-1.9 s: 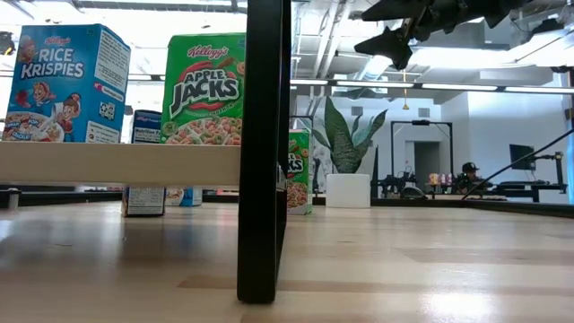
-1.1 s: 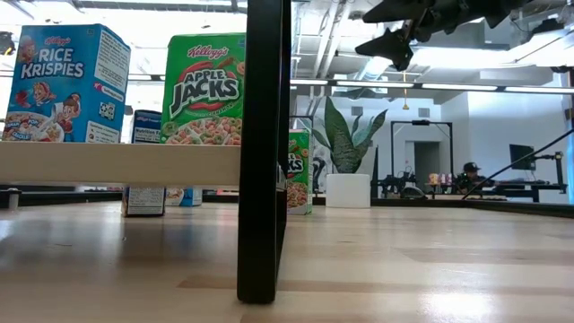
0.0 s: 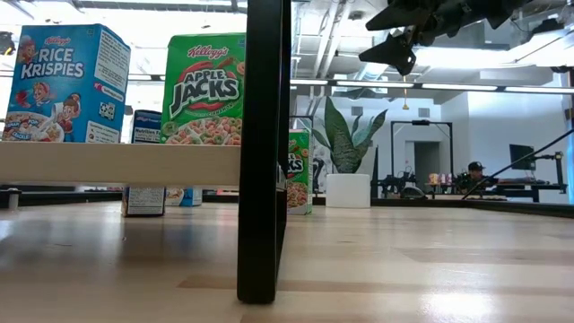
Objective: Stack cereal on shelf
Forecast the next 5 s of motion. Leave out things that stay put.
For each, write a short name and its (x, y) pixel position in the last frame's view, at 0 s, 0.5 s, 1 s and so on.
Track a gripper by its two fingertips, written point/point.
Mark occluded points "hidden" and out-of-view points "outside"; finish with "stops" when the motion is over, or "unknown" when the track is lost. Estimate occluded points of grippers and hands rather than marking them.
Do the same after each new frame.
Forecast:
robot's left gripper: outside outside outside (156, 48)/(169, 10) (156, 101)/(162, 86) (147, 115)/(152, 112) (163, 118)/(163, 112) (169, 120)/(169, 114) (164, 121)/(163, 110) (172, 104)/(177, 90) (174, 106)/(183, 97)
robot's right gripper: (364, 30)/(359, 61) (364, 30)/(359, 61) (364, 31)/(359, 62) (367, 36)/(361, 66) (368, 38)/(362, 68) (367, 38)/(362, 68) (366, 39)/(363, 70) (366, 38)/(363, 70) (364, 43)/(363, 73) (363, 44)/(362, 73) (350, 26)/(352, 54)

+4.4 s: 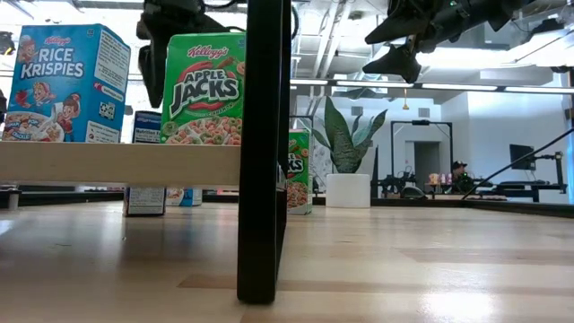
robot's left gripper: (168, 107)/(171, 91) (175, 105)/(183, 97) (195, 106)/(209, 92) (305, 42)/(327, 8) (309, 35)/(331, 1) (310, 35)/outside (307, 38)/(329, 5) (305, 38)/(328, 7) (308, 37)/(329, 4) (310, 34)/(331, 1) (312, 34)/outside
robot's right gripper: (363, 44)/(363, 73) (353, 29)/(354, 58) (346, 16)/(347, 46) outside outside outside outside outside outside outside outside

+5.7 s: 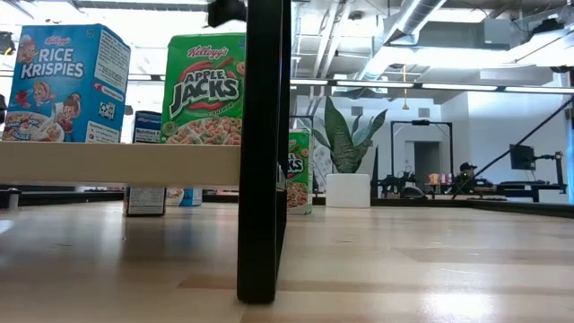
robot's left gripper: (268, 22)/outside (190, 35)/(180, 2) (172, 72)/(169, 63) (174, 92)/(179, 89) (175, 100)/(175, 98) (175, 110)/(173, 107) (172, 117)/(169, 113) (170, 117)/(166, 114) (167, 123)/(164, 121) (170, 124)/(167, 120) (166, 130)/(162, 126)

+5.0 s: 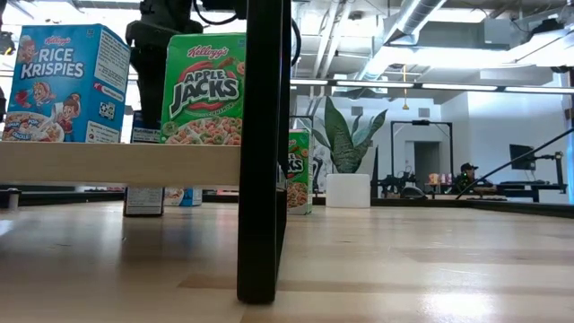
dark blue cereal box: (145, 163) (144, 163) (152, 120) (159, 76) (167, 32) hidden hidden hidden hidden hidden hidden
robot's left gripper: (166, 130)/(162, 126) (166, 130)/(162, 127) (161, 118)/(161, 116) (148, 88)/(153, 83) (166, 21)/outside outside outside outside outside outside outside

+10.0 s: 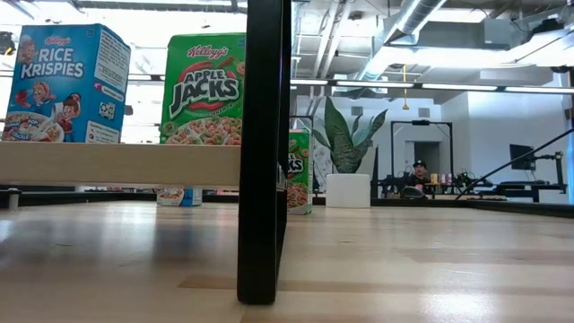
robot's left gripper: outside (163, 31)/(195, 20) (187, 71)/(211, 73) (184, 109)/(207, 112) (180, 122)/(206, 124) (184, 122)/(210, 124) (184, 130)/(210, 135) (182, 134)/(208, 139) (180, 135)/(208, 139) (175, 134)/(203, 140) (175, 143)/(202, 151)
robot's right gripper: outside outside outside outside outside outside outside outside stops

